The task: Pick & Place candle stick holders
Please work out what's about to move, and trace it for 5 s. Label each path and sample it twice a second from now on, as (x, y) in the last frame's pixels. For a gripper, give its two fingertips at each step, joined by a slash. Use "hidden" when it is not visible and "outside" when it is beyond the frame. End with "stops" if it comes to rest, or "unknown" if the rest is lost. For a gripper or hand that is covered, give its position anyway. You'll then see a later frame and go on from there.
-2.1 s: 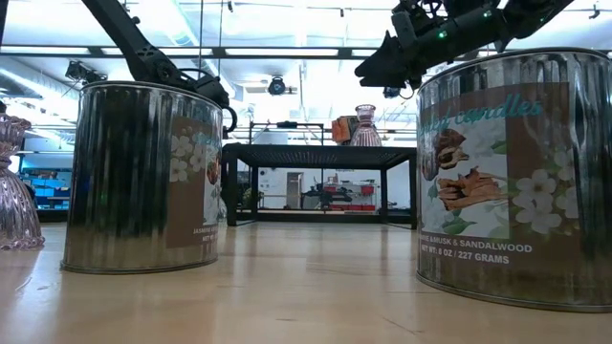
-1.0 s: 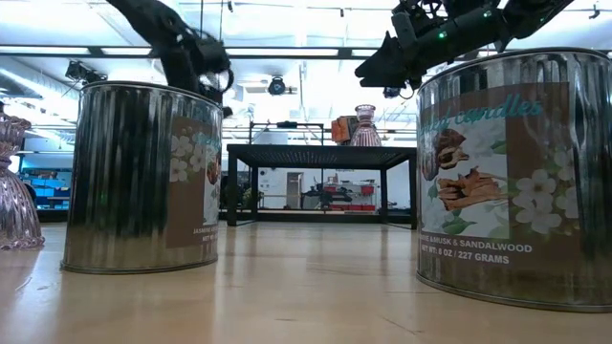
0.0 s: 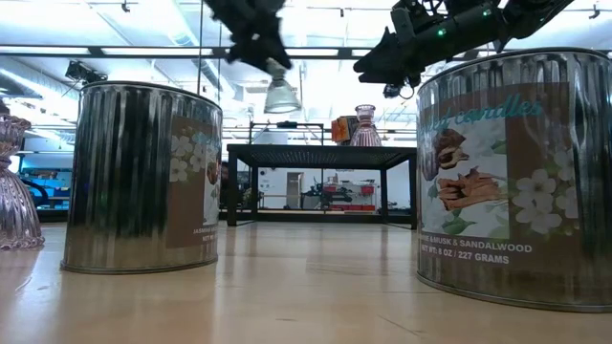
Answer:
green glass candle holder: (280, 89) (306, 111) (322, 124) stops
robot's left gripper: (283, 75)/(291, 68) (324, 104)/(333, 97) (326, 106)/(337, 99) (325, 105)/(336, 100) (327, 96)/(338, 90) (298, 94)/(308, 91) (309, 114)/(319, 112) (313, 112)/(323, 110) (287, 72)/(295, 68) (261, 29)/(267, 28) (217, 3)/outside
robot's right gripper: (353, 69)/(359, 79) (353, 70)/(359, 78) (353, 70)/(359, 78) (353, 70)/(359, 78) (354, 70)/(359, 79) (353, 69)/(359, 78) (353, 70)/(359, 79) (353, 70)/(359, 79) (362, 58)/(364, 72) outside outside

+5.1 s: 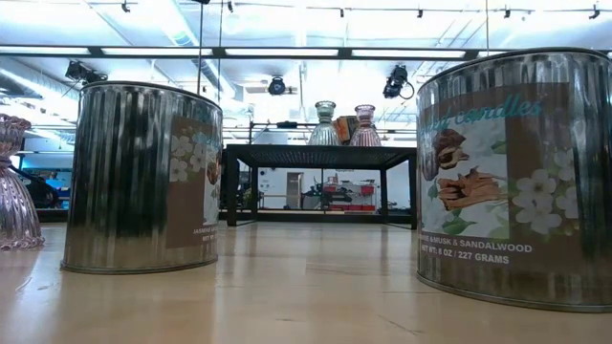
silver candle tin with floral label: (524, 179) (524, 179) (524, 179) (523, 179) (520, 178) (561, 155) (527, 80) (429, 45) (320, 23) (313, 55) (313, 85)
robot's left gripper: (209, 1)/outside outside outside outside outside outside outside outside outside outside outside
robot's right gripper: outside outside/(576, 7) (607, 39)/(602, 69) (551, 72)/(553, 95) (556, 119)/(555, 139) (573, 123)/(573, 123) (524, 69)/(524, 69) outside (344, 14)/(344, 14) (332, 34)/(332, 34) (327, 77)/(327, 77)

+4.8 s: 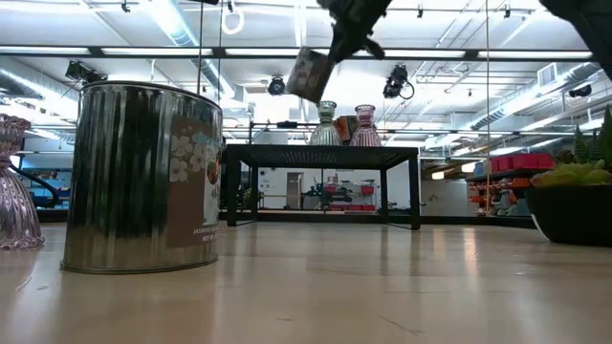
silver candle tin with floral label: (310, 75) (318, 99) (317, 109) (317, 119) (316, 123) (316, 125) (320, 132) stops
robot's left gripper: outside outside (229, 7)/outside (229, 7)/outside (229, 7)/outside (230, 7)/outside (230, 7)/outside (230, 7)/outside (229, 9)/outside (228, 6)/outside outside
robot's right gripper: (328, 62)/(328, 62) (334, 86)/(334, 86) (334, 102)/(335, 102) (333, 109)/(333, 109) (333, 111)/(333, 111) (332, 113)/(332, 113) (329, 111)/(331, 112) (327, 109)/(330, 111) (327, 63)/(329, 65) outside outside

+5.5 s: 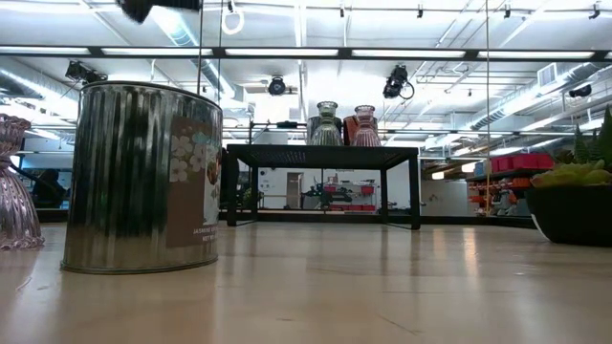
robot's left gripper: (199, 6)/outside (175, 46)/(149, 17) (141, 129)/(112, 104) (94, 103)/(42, 64) (50, 101)/outside (51, 30)/outside (30, 64)/outside (38, 124)/outside (27, 143)/outside (18, 169)/outside (34, 189)/outside
robot's right gripper: outside outside (425, 19)/(425, 20) stops

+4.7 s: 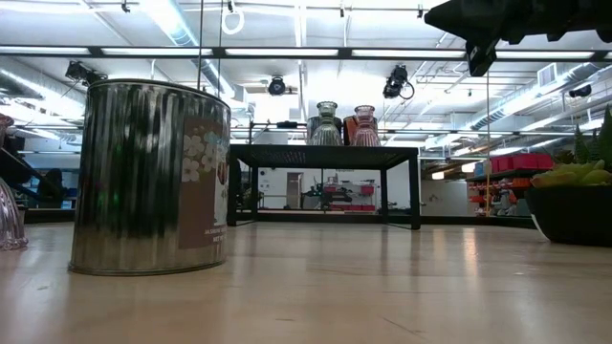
pink glass candle holder: (1, 187) (5, 181) (24, 157) (108, 108) (195, 82) (242, 89) (274, 104) (277, 110) (280, 115) (283, 121) (282, 124)
robot's left gripper: (25, 178)/outside (31, 184)/outside (60, 153)/(42, 145) (144, 114)/(140, 105) (213, 75)/(215, 68) (239, 82)/(243, 75) (283, 106)/(288, 102) (286, 114)/(292, 110) (287, 120)/(293, 116) (289, 118)/(296, 113) (288, 117)/(297, 112)

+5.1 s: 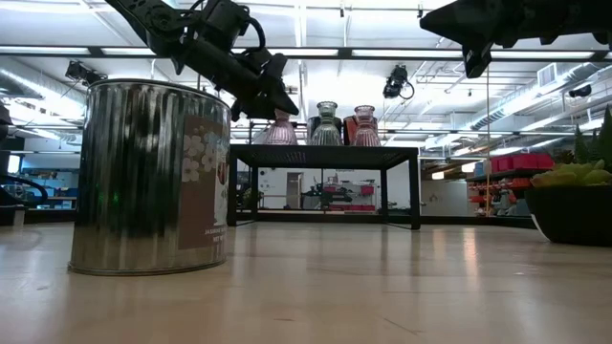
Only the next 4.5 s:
robot's left gripper: (288, 118)/(297, 111) (288, 117)/(298, 110) (287, 118)/(299, 109) (288, 114)/(301, 105) (288, 104)/(301, 94) (268, 77)/(276, 62) (220, 62)/(201, 30) (124, 54)/(74, 16) (76, 85)/(21, 40) (75, 84)/outside

